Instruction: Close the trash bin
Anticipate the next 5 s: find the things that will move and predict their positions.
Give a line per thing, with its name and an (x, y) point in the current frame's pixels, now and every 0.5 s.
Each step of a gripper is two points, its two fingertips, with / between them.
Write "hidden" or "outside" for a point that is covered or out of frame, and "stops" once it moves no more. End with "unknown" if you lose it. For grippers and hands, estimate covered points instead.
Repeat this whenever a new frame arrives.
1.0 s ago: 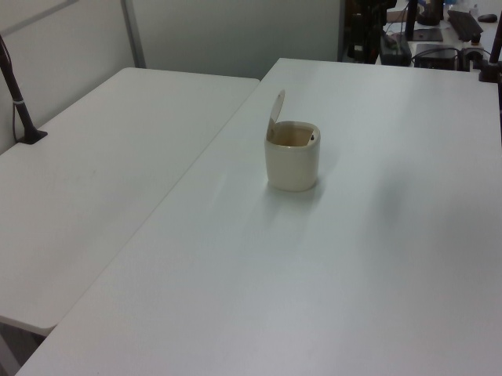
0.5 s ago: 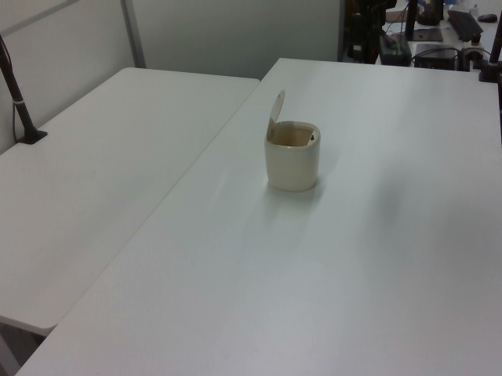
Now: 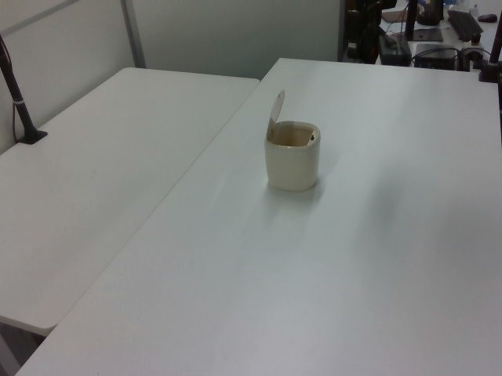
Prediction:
cream trash bin lid: (276, 114) (276, 114) (276, 114) (276, 114) (276, 114) (276, 114) (279, 116) (286, 124) (292, 134) stops
gripper: (368, 48)/(353, 59) (365, 51)/(352, 60) (337, 64)/(336, 64) (314, 69)/(313, 69) (290, 62)/(290, 62) (267, 90)/(267, 90) (280, 103)/(280, 103) (291, 114)/(291, 114) (295, 137)/(295, 137) (295, 137)/(295, 137) (330, 115)/(329, 116)

